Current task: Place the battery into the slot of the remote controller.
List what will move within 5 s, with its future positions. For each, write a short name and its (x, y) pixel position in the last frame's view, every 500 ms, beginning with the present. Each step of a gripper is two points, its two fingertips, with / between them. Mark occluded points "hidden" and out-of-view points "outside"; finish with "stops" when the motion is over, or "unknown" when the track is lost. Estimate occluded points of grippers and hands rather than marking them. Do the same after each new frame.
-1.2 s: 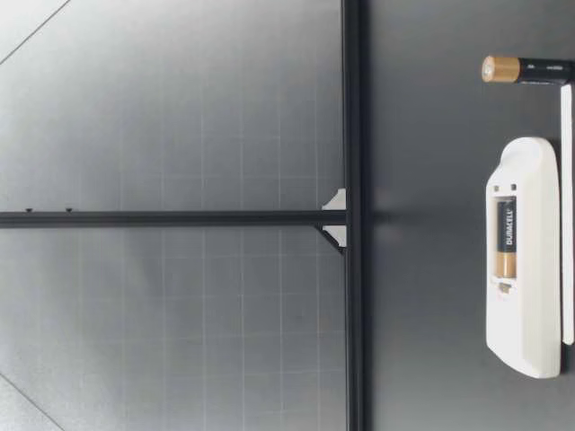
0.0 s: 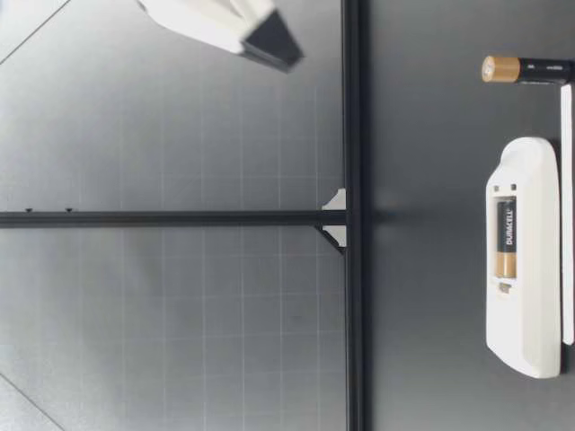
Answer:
black and copper AA battery: (528, 70) (528, 70) (528, 70) (528, 70) (485, 102) (430, 143) (407, 176) (432, 197) (457, 218) (479, 219) (499, 230)
robot's left gripper: outside outside outside outside outside outside (363, 390)/(363, 390) (457, 358)/(457, 358) (497, 360)/(497, 360) stops
robot's right gripper: (294, 63)/(294, 64) (408, 68)/(381, 87) (490, 61)/(451, 82) (513, 67)/(473, 86) (499, 74)/(481, 82) (422, 108)/(409, 114) (351, 156)/(346, 157) (411, 183)/(403, 182) (438, 198)/(428, 196) (458, 197)/(448, 195) (489, 204)/(477, 202)

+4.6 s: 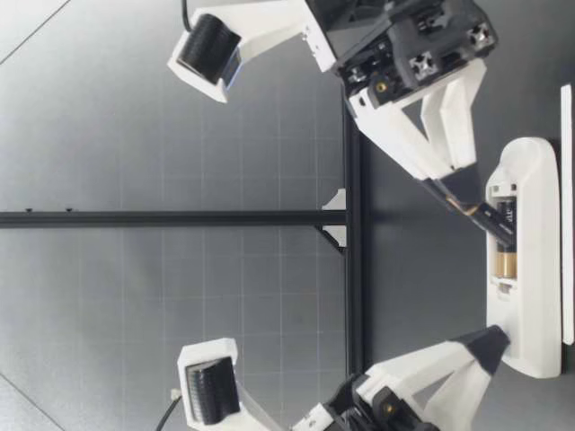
black and copper AA battery: (482, 217) (503, 233) (506, 230) (508, 229) (508, 229) (508, 229) (508, 230) (510, 233) (512, 237) stops
robot's left gripper: (502, 359)/(502, 359) (502, 359)/(502, 359) (501, 359)/(502, 359) (501, 360)/(501, 360) (501, 360)/(501, 360) (501, 360)/(501, 360) (501, 361)/(501, 361) (501, 361)/(501, 361) (442, 299)/(442, 299) (484, 246)/(484, 246) (501, 244)/(501, 244)
robot's right gripper: (464, 196)/(453, 194) (497, 202)/(484, 200) (508, 216)/(475, 209) (389, 197)/(406, 172) (409, 159)/(418, 152) (458, 185)/(461, 181) (479, 193)/(482, 189) (492, 190)/(495, 186) (400, 147)/(402, 144) (405, 120)/(407, 117) (396, 114)/(398, 112)

